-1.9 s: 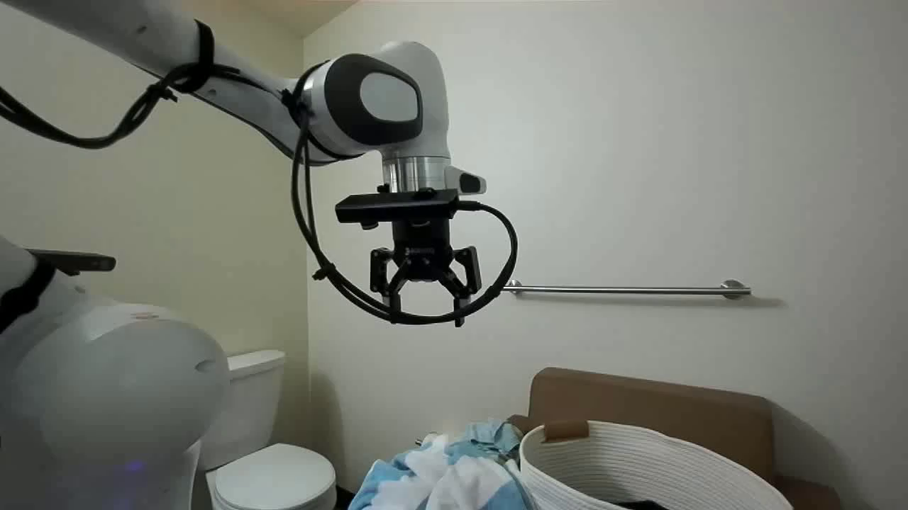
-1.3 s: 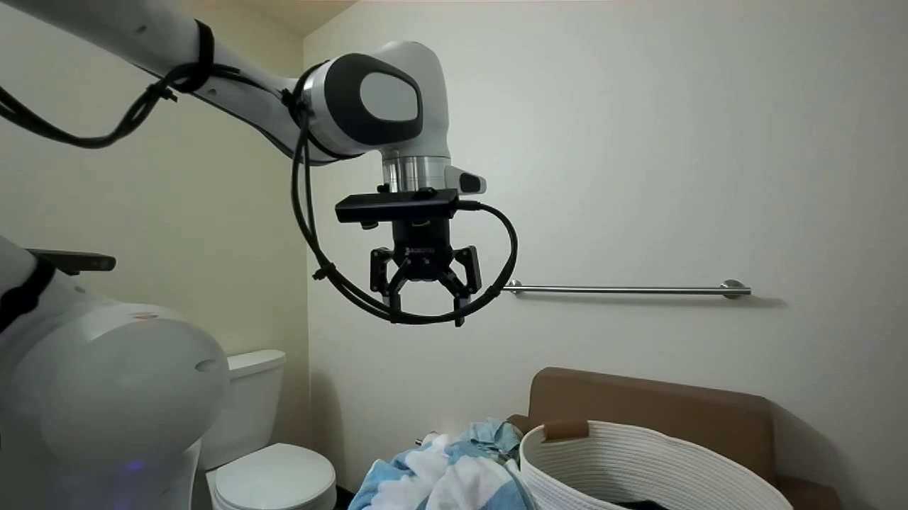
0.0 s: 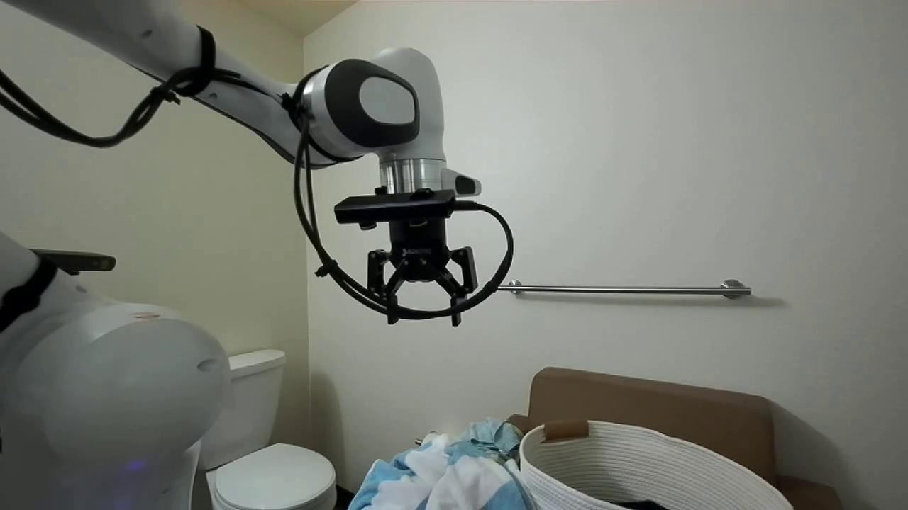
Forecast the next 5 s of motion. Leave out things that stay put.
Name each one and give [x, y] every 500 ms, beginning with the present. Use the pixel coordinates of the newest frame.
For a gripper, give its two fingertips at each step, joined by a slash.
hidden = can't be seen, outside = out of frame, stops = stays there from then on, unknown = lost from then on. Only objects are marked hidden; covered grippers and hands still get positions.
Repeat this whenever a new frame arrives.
gripper: [455, 325]/[398, 324] [457, 316]/[401, 317] [460, 309]/[408, 313] [451, 309]/[400, 315] [443, 297]/[395, 305] [431, 288]/[385, 294] [427, 276]/[384, 281] [424, 274]/[382, 279] [425, 308]/[383, 311] [421, 333]/[379, 336] [423, 357]/[380, 358]

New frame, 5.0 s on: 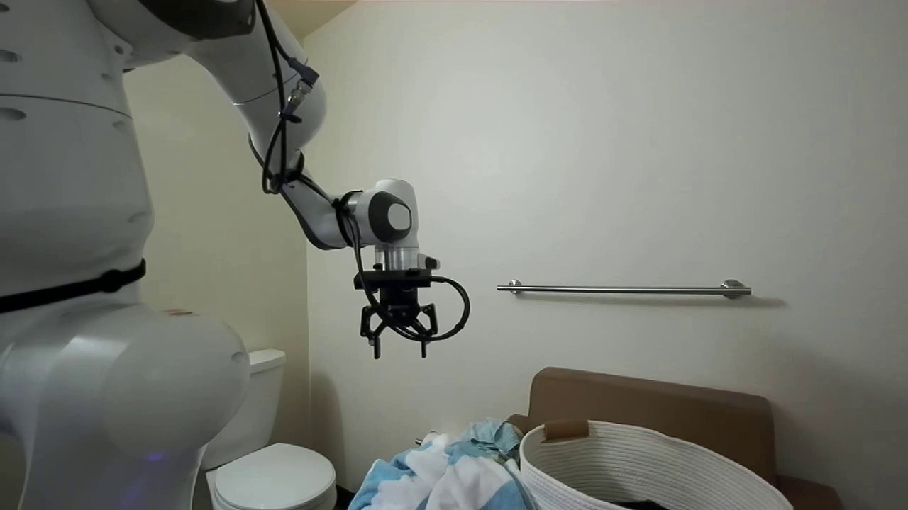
gripper: [423, 357]/[380, 358] [423, 360]/[381, 361] [425, 359]/[382, 361] [441, 368]/[400, 368] [453, 396]/[413, 395] [458, 414]/[418, 414] [464, 432]/[424, 430] [468, 445]/[429, 442] [473, 455]/[434, 453] [479, 467]/[440, 465] [481, 469]/[442, 468]

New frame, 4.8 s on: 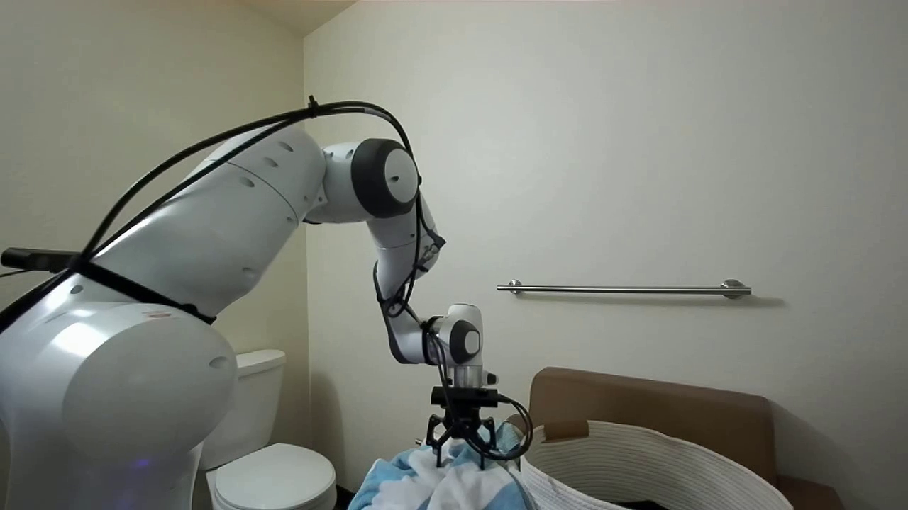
blue and white striped towel: [440, 484] [440, 484] [441, 483] [441, 483] [442, 481] [444, 478] [445, 469] [445, 459] [445, 442] [442, 423] [432, 406]
gripper: [481, 470]/[441, 468] [479, 471]/[445, 470] [473, 472]/[457, 472] [468, 472]/[463, 472] [468, 467]/[463, 467] [463, 446]/[459, 446] [461, 418]/[456, 418] [458, 387]/[453, 387] [450, 349]/[445, 349] [444, 311]/[439, 311] [439, 279]/[434, 280]

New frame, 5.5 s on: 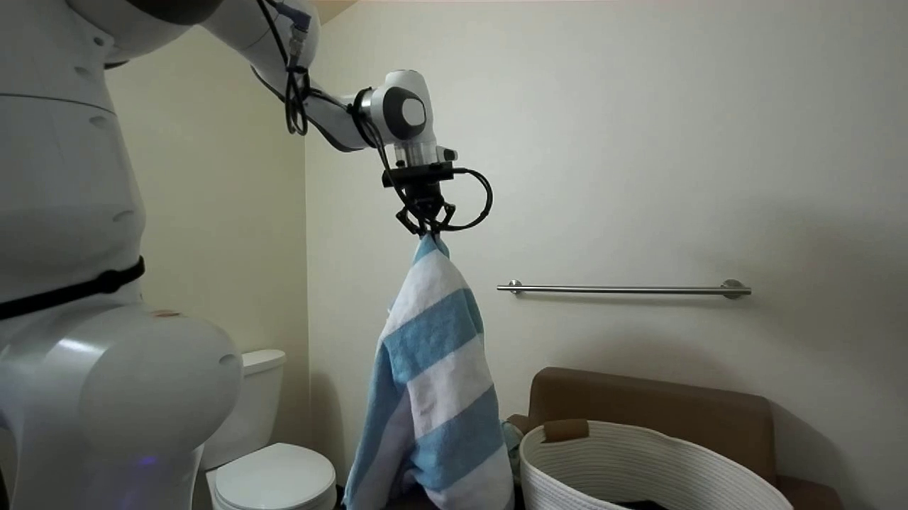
blue and white striped towel: [428, 394] [429, 379] [438, 370] [464, 362] [490, 361] [510, 364] [526, 366] [540, 367] [554, 368] [564, 384] [572, 401]
gripper: [435, 251]/[430, 251] [440, 225]/[435, 226] [455, 205]/[450, 205] [489, 191]/[484, 191] [525, 189]/[521, 189] [558, 191]/[553, 191] [595, 198]/[589, 197] [625, 198]/[619, 198] [627, 199]/[621, 199] [637, 222]/[632, 222] [653, 259]/[647, 258]

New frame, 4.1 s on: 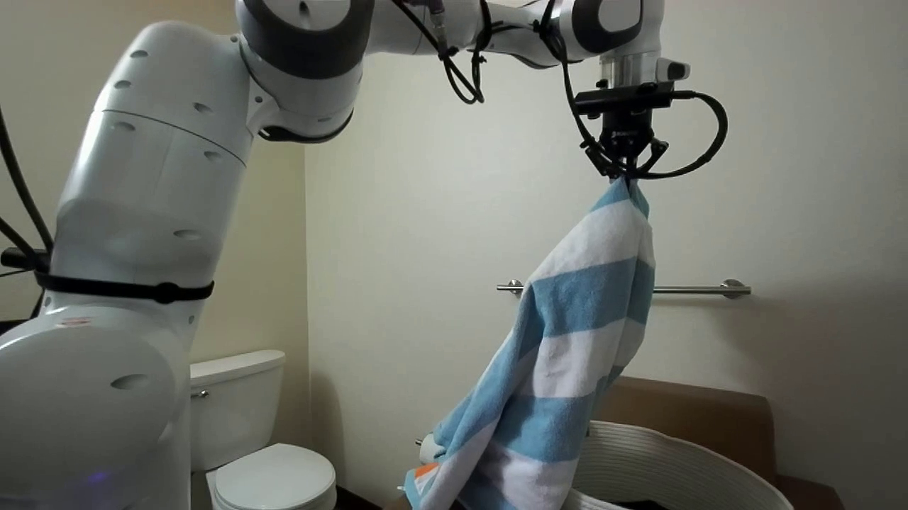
blue and white striped towel: [556, 368] [565, 386] [573, 403] [582, 422] [590, 443] [582, 454] [579, 463] stops
gripper: [627, 200]/[621, 200] [640, 228]/[634, 227] [654, 262]/[648, 261] [658, 288]/[652, 287] [666, 337]/[660, 336] [670, 376]/[663, 375] [677, 405]/[671, 404] [665, 415]/[657, 414] [657, 416]/[648, 415] stops

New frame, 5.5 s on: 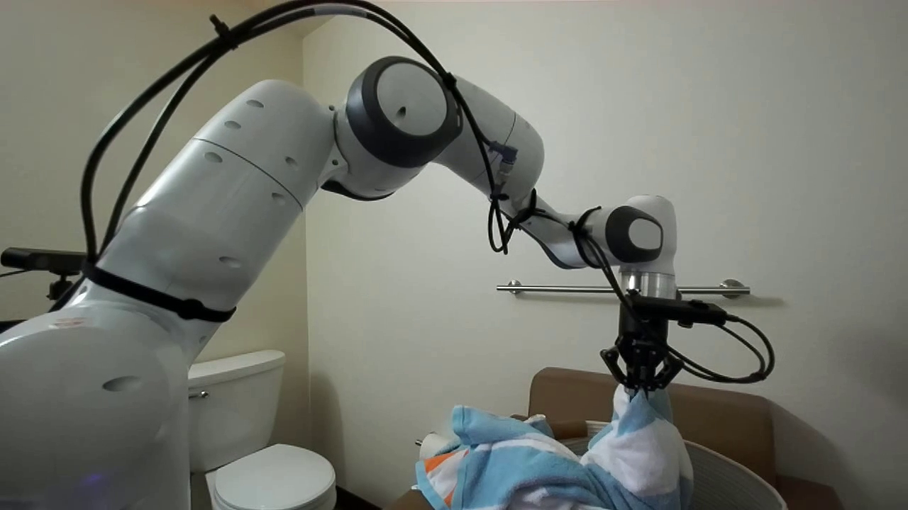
blue and white striped towel: [566, 465] [550, 466] [548, 473] [540, 473] stops
gripper: [641, 413]/[637, 412] [594, 426]/[590, 425] [616, 494]/[611, 493] outside outside outside outside outside outside outside outside

